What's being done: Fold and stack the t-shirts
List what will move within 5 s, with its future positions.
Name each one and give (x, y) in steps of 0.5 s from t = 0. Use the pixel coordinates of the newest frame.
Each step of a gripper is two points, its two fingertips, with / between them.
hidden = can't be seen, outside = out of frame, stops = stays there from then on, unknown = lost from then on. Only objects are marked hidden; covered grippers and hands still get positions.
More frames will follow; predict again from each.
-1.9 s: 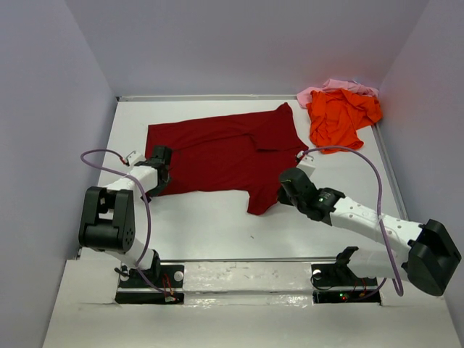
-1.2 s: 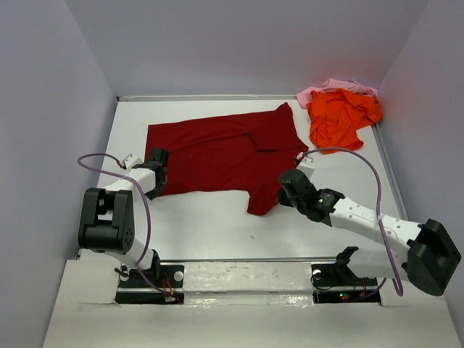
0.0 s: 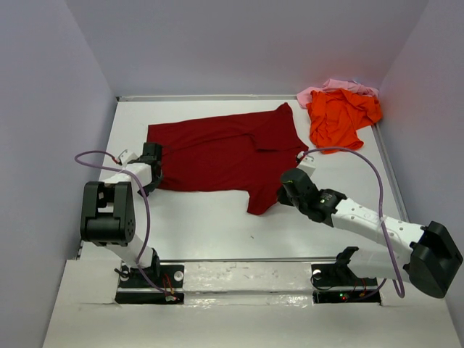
dark red t-shirt: (229, 154) (229, 154) (229, 154) (229, 154) (229, 154) (228, 151) (229, 145) (230, 139) stops
robot's left gripper: (144, 194)/(152, 184) (144, 192)/(153, 182) (145, 193)/(153, 184) (149, 186)/(149, 186) (155, 181)/(155, 181) (153, 174)/(153, 174) (149, 164)/(149, 164) (148, 150)/(148, 150) (152, 142)/(152, 142) (151, 147)/(162, 138) (149, 129)/(163, 118)
robot's right gripper: (277, 191)/(277, 191) (276, 192)/(276, 192) (276, 192)/(276, 192) (276, 193)/(276, 193) (282, 185)/(282, 185) (301, 158)/(301, 158) (303, 141)/(303, 141) (310, 120)/(310, 120) (302, 109)/(302, 109) (289, 114)/(306, 116) (287, 119)/(303, 121)

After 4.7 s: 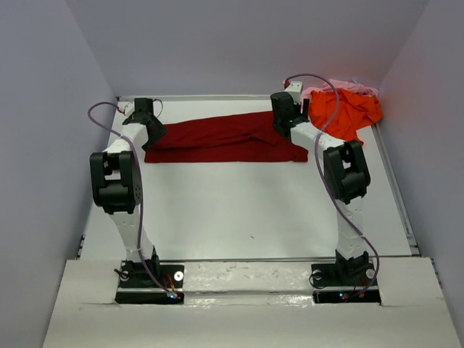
robot's left gripper: (150, 145)/(162, 135) (162, 124)/(177, 114) (175, 126)/(189, 117) (173, 126)/(188, 118) (186, 153)/(201, 145) (170, 157)/(185, 149) (160, 158)/(174, 150) (155, 154)/(169, 145) (154, 150)/(168, 142) (154, 141)/(168, 133) (149, 135)/(163, 128)
robot's right gripper: (288, 114)/(305, 116) (279, 127)/(294, 127) (267, 143)/(278, 141) (264, 142)/(281, 140) (267, 129)/(285, 128) (267, 135)/(285, 134) (266, 137)/(284, 135) (266, 137)/(284, 136) stops

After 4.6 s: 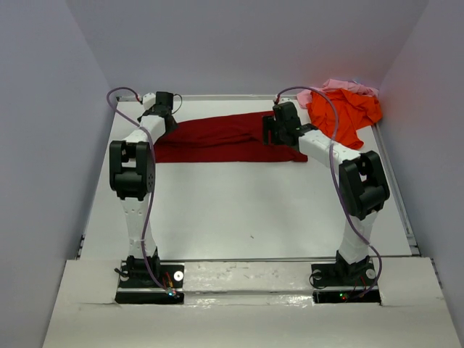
dark red t-shirt: (230, 138) (230, 138) (230, 138) (231, 137) (232, 135) (230, 139) (229, 147) (230, 156) (223, 158) (207, 166) (207, 168)
robot's left gripper: (153, 138)/(167, 130) (146, 135)/(160, 128) (149, 126)/(164, 117) (168, 140)/(183, 134) (165, 141)/(180, 136) (161, 152)/(176, 147) (171, 180)/(186, 171) (184, 182)/(199, 173) (167, 122)/(187, 116) (169, 136)/(188, 132) (158, 133)/(177, 127)
robot's right gripper: (266, 139)/(283, 138) (265, 140)/(282, 139) (266, 144)/(283, 143) (267, 144)/(283, 146) (273, 138)/(288, 141) (269, 134)/(284, 138) (265, 125)/(279, 129) (263, 127)/(277, 130) (250, 119)/(262, 122) (231, 127)/(238, 130) (236, 113)/(246, 110)

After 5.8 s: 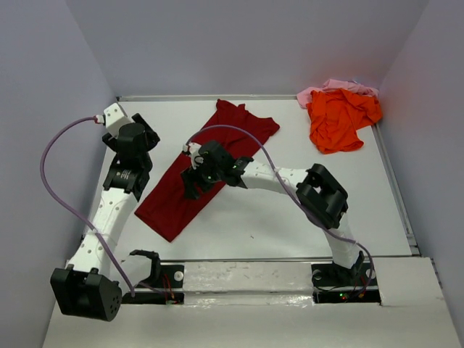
dark red t-shirt: (207, 168) (206, 168) (206, 170) (224, 178) (228, 180) (228, 180) (227, 179) (228, 179) stops
robot's right gripper: (184, 198)/(195, 187) (170, 222)/(180, 210) (168, 224)/(177, 212) (212, 233)/(225, 222) (248, 229)/(265, 221) (224, 224)/(239, 214) (208, 232)/(221, 222) (225, 228)/(242, 219) (237, 224)/(256, 216) (218, 220)/(234, 209) (207, 236)/(221, 225)

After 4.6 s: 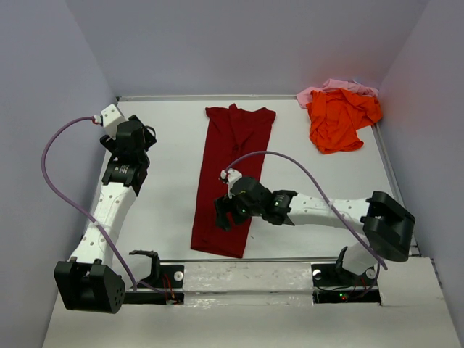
dark red t-shirt: (231, 179) (231, 179) (239, 176) (242, 175) (243, 175) (243, 175) (243, 175) (243, 175) (243, 175) (243, 173) (242, 165)
robot's left gripper: (125, 145)/(143, 133) (125, 145)/(143, 133) (125, 145)/(143, 133) (129, 143)/(146, 131) (178, 173)/(192, 166) (207, 220)/(219, 215) (216, 248)/(230, 245) (218, 243)/(231, 239) (225, 239)/(228, 238) (225, 237)/(225, 237) (222, 208)/(222, 208)
robot's right gripper: (215, 224)/(230, 212) (208, 235)/(221, 225) (223, 230)/(239, 220) (232, 228)/(249, 218) (245, 208)/(264, 200) (260, 225)/(279, 222) (264, 234)/(283, 232) (258, 234)/(276, 232) (260, 233)/(268, 233) (265, 233)/(265, 233) (263, 209)/(263, 209)

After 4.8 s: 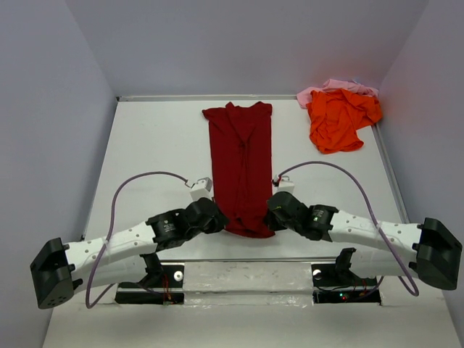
dark red t-shirt: (242, 170) (241, 158) (240, 148) (240, 147) (241, 146) (241, 142) stops
robot's left gripper: (227, 219)/(227, 219) (213, 192)/(213, 192) (217, 167)/(217, 167) (218, 155)/(218, 155) (217, 157)/(217, 157) (221, 141)/(221, 141) (204, 144)/(218, 139) (192, 103)/(211, 96) (177, 114)/(198, 110) (166, 107)/(187, 101) (166, 107)/(187, 101)
robot's right gripper: (264, 220)/(264, 220) (261, 193)/(261, 193) (263, 168)/(263, 168) (260, 154)/(260, 154) (257, 156)/(257, 156) (261, 146)/(261, 146) (257, 136)/(277, 136) (245, 141)/(264, 139) (224, 159)/(239, 155) (219, 164)/(234, 159) (216, 155)/(231, 149)

